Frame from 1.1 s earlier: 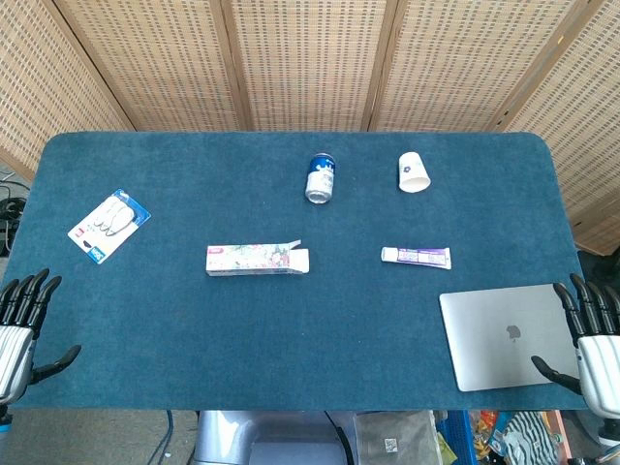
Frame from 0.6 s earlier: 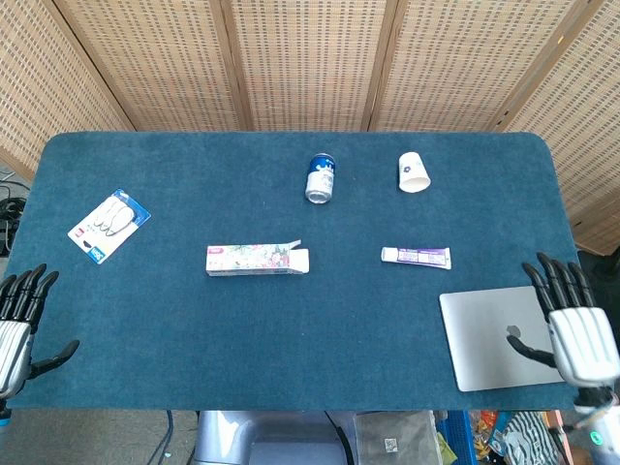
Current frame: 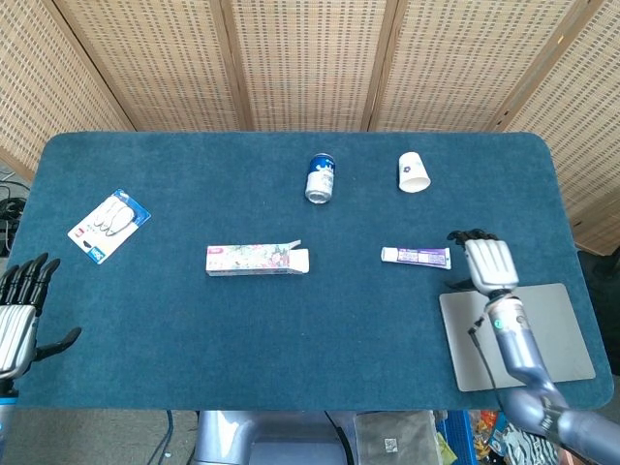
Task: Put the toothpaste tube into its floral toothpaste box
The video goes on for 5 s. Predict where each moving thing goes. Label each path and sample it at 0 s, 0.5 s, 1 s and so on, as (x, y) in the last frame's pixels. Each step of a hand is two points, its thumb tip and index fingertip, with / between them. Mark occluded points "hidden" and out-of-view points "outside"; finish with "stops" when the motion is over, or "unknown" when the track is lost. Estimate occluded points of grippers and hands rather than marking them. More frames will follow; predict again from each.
purple toothpaste tube: (417, 257) (417, 257) (417, 257) (411, 256) (416, 259) (433, 263) (444, 262) (451, 254) (449, 235) (422, 233) (390, 246)
floral toothpaste box: (257, 260) (257, 260) (257, 260) (257, 260) (257, 260) (257, 260) (258, 262) (269, 252) (296, 253) (317, 260) (326, 260)
left robot hand: (80, 329)/(59, 260) (81, 325)/(62, 256) (82, 322)/(62, 253) (93, 314)/(79, 246) (140, 297)/(142, 232) (197, 285)/(213, 225) (235, 282)/(253, 224) (258, 272)/(264, 228) (282, 278)/(286, 233) (301, 285)/(307, 239) (311, 284)/(319, 239)
right robot hand: (446, 284)/(449, 236) (421, 274)/(422, 234) (421, 271)/(423, 241) (419, 269)/(421, 244) (425, 271)/(428, 248) (443, 275)/(446, 251) (455, 273)/(457, 248) (464, 266)/(465, 241) (465, 249)/(459, 220) (438, 246)/(427, 215) (401, 258)/(393, 231)

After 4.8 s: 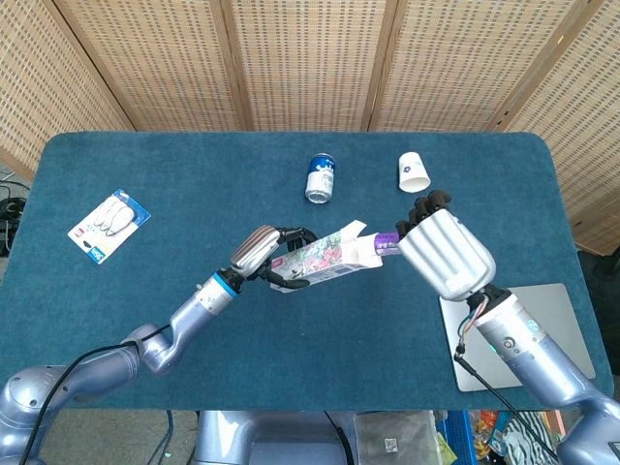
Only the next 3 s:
floral toothpaste box: (324, 259) (330, 261) (337, 262) (335, 259) (302, 253) (269, 263) (265, 278)
left robot hand: (308, 283)/(316, 238) (316, 286)/(324, 240) (324, 287)/(333, 241) (321, 283)/(330, 238) (287, 276)/(296, 233) (252, 283)/(263, 243) (243, 293)/(262, 238)
right robot hand: (409, 255)/(400, 228) (389, 262)/(381, 237) (377, 266)/(353, 228) (397, 263)/(353, 199) (484, 234)/(454, 160) (494, 260)/(485, 191) (498, 283)/(498, 217)

